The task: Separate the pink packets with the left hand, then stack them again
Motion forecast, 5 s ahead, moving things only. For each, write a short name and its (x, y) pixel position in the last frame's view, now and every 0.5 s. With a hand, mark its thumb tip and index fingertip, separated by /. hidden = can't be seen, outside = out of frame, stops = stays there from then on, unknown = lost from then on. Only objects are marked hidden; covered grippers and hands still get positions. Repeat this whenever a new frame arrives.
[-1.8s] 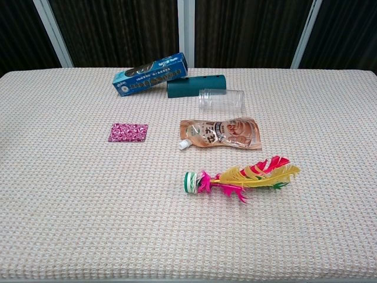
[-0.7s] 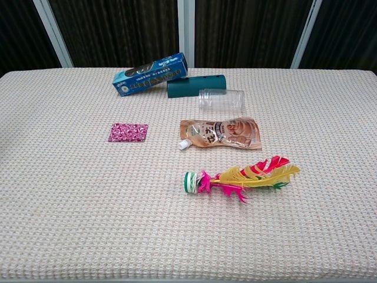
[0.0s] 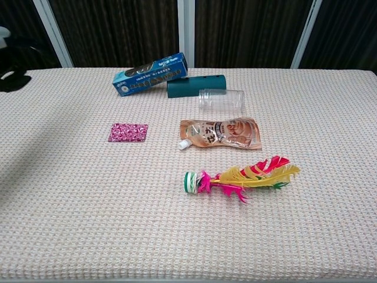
pink patterned packet: (128, 132) (128, 132) (128, 132) (131, 137) (130, 153) (130, 154) (130, 154) (130, 159) stops
pink patterned packet: (128, 133) (128, 133) (128, 133) (130, 136) (130, 136) (130, 136) (130, 136) (130, 136) (130, 136) (126, 137) (101, 141)
left robot hand: (29, 78)/(52, 58) (75, 107)/(97, 94) (108, 129)/(128, 121) (112, 142)/(134, 135) (111, 155)/(135, 150) (109, 153)/(132, 147) (106, 153)/(128, 146) (107, 140)/(130, 131) (119, 137)/(139, 128) (117, 143)/(137, 134) (91, 148)/(113, 139)

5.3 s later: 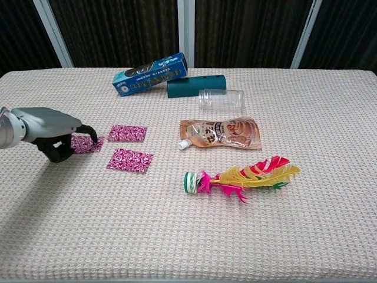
pink patterned packet: (128, 134) (128, 134) (128, 134) (128, 134) (128, 134) (127, 135) (127, 135) (127, 134) (129, 133) (132, 149) (131, 157)
left robot hand: (73, 150)/(95, 141) (85, 130)/(107, 110) (109, 138)/(124, 111) (122, 140)/(134, 116) (122, 143)/(132, 123) (122, 145)/(131, 126) (122, 145)/(131, 126) (121, 143)/(130, 124) (121, 142)/(131, 122) (122, 159)/(134, 138) (122, 167)/(133, 145)

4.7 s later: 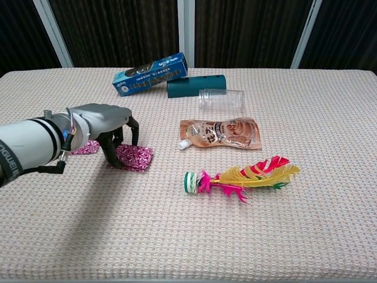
pink patterned packet: (80, 146) (80, 146) (80, 146) (80, 146) (80, 146) (80, 146) (83, 144) (94, 137) (122, 140) (131, 149) (131, 153)
left robot hand: (123, 166)/(134, 145) (122, 167)/(132, 146) (122, 168)/(134, 147) (108, 151)/(121, 129) (82, 155)/(94, 132) (74, 158)/(83, 136) (79, 155)/(86, 134) (88, 148)/(95, 128) (115, 150)/(123, 130) (124, 159)/(133, 139) (123, 164)/(133, 143)

